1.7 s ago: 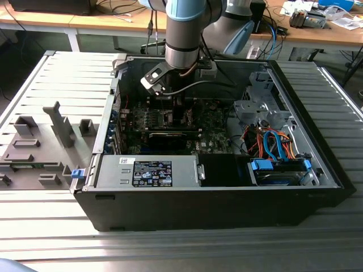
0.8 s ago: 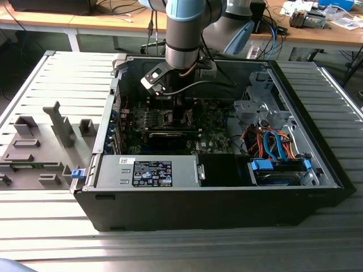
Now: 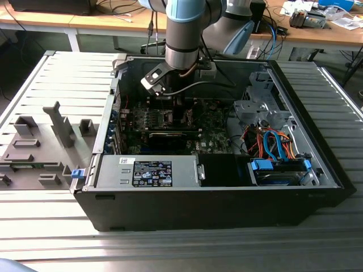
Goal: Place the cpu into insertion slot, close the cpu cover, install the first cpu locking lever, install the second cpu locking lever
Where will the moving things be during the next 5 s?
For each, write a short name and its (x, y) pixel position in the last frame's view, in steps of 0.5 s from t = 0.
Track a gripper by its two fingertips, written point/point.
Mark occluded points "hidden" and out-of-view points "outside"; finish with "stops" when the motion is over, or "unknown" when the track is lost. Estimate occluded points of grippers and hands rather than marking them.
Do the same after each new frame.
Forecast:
gripper: (176, 125)/(176, 112) (176, 124)/(176, 111) (176, 122)/(176, 109) (177, 121)/(176, 108) (177, 121)/(175, 108) (177, 120)/(176, 111) (176, 117)/(176, 114) stops

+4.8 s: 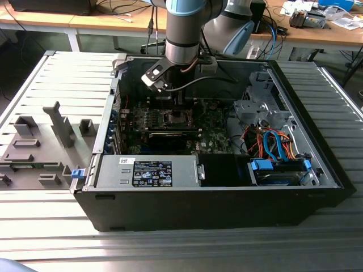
gripper: (176, 116)/(176, 116) (176, 118)/(176, 117) (176, 114)/(176, 114) (177, 103)/(177, 103) (177, 99)/(177, 99) (177, 98)/(177, 98) (177, 95)/(177, 95) (177, 92)/(177, 92) (178, 90)/(177, 89) (178, 87)/(178, 86) (178, 87)/(178, 86)

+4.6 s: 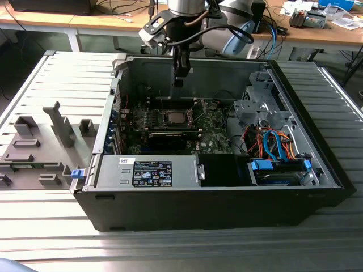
gripper: (178, 87)/(178, 86) (178, 87)/(178, 86) (178, 86)/(178, 86) (179, 86)/(179, 86) (182, 87)/(182, 86) (185, 87)/(185, 87) (187, 87)/(187, 87) (190, 87)/(190, 87) (192, 87)/(192, 87) (194, 87)/(194, 87) (196, 87)/(196, 87)

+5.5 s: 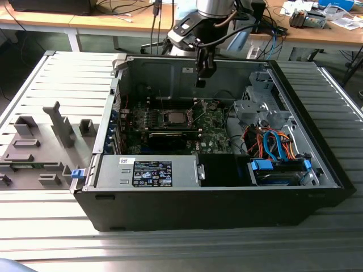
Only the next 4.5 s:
gripper: (200, 87)/(200, 87) (203, 87)/(203, 87) (204, 87)/(204, 87) (205, 88)/(205, 88) (205, 88)/(205, 88) (205, 88)/(205, 88) (205, 88)/(205, 88) (205, 88)/(205, 88) (207, 88)/(207, 88) (209, 89)/(209, 89)

